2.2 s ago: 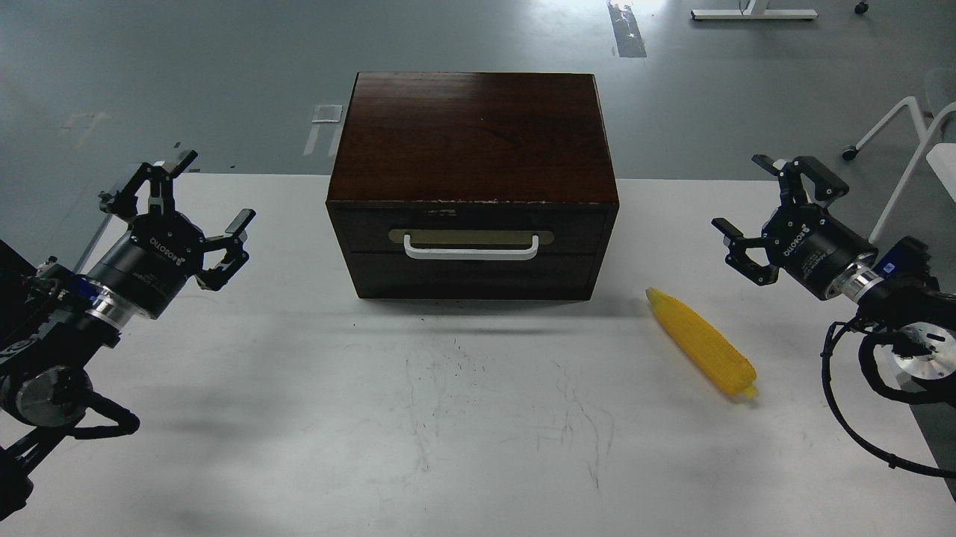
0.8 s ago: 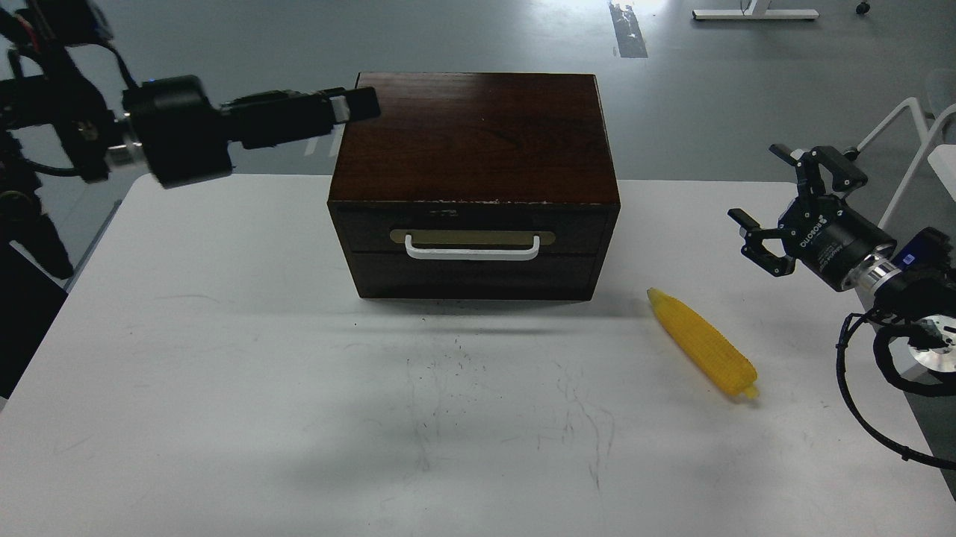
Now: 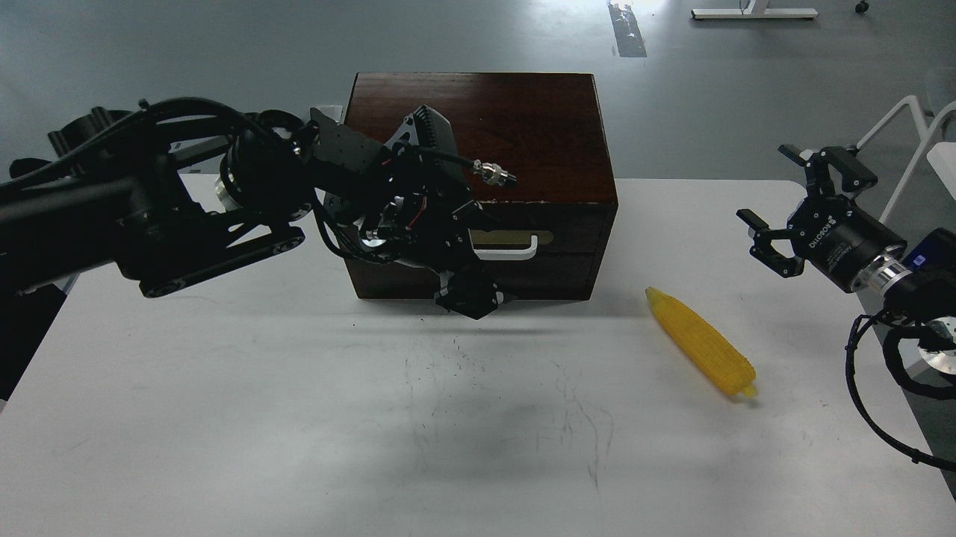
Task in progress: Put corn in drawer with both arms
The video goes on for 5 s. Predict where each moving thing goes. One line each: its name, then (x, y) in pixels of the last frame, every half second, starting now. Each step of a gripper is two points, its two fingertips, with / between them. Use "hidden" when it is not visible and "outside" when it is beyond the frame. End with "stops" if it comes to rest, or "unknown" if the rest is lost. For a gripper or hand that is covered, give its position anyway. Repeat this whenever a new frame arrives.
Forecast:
wooden drawer with white handle: (472, 231) (472, 231) (472, 231) (472, 231) (472, 231) (473, 243) (472, 267) stops
robot's left gripper: (511, 297)/(495, 232) (510, 308)/(497, 244) (509, 311)/(497, 247) (499, 302)/(484, 240) (499, 318)/(486, 256) (510, 351)/(502, 285) (513, 382)/(509, 312) (504, 376)/(500, 305) (547, 264)/(519, 202) (302, 53)/(318, 120) (196, 86)/(239, 150)
robot's right gripper: (786, 150)/(745, 208) (794, 150)/(753, 208) (800, 149)/(758, 208) (801, 149)/(759, 208) (801, 149)/(759, 208) (801, 152)/(759, 210) (799, 154)/(758, 213) (805, 154)/(764, 213) (808, 153)/(766, 212) (812, 149)/(770, 209) (771, 164)/(773, 216)

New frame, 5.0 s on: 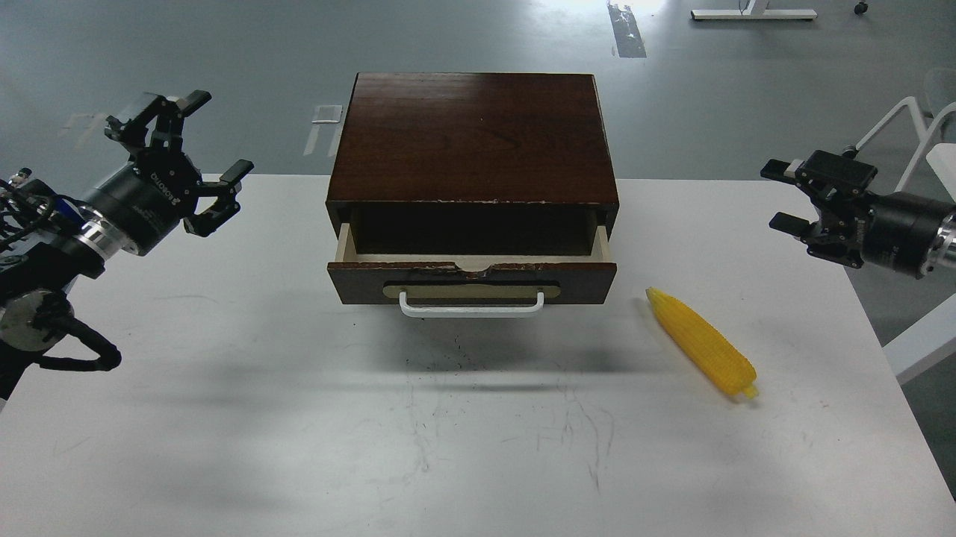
yellow corn cob: (702, 345) (702, 345) (702, 345) (702, 345) (661, 240) (609, 99) (509, 174) (476, 227) (479, 241) (480, 252) (480, 252)
robot's left gripper: (196, 87)/(240, 151) (207, 103)/(251, 165) (207, 93)/(252, 156) (205, 89)/(251, 152) (200, 82)/(247, 145) (195, 74)/(245, 138) (194, 74)/(244, 138) (191, 73)/(241, 138) (190, 73)/(240, 137) (193, 74)/(243, 138) (204, 82)/(253, 145)
robot's right gripper: (769, 166)/(773, 217) (703, 290)/(744, 285) (680, 330)/(718, 320) (695, 346)/(700, 345) (711, 262)/(715, 261) (616, 108)/(620, 103) (487, 212)/(489, 205) (486, 248)/(491, 212) (486, 253)/(494, 194) (485, 107)/(531, 79) (674, 21)/(661, 86)

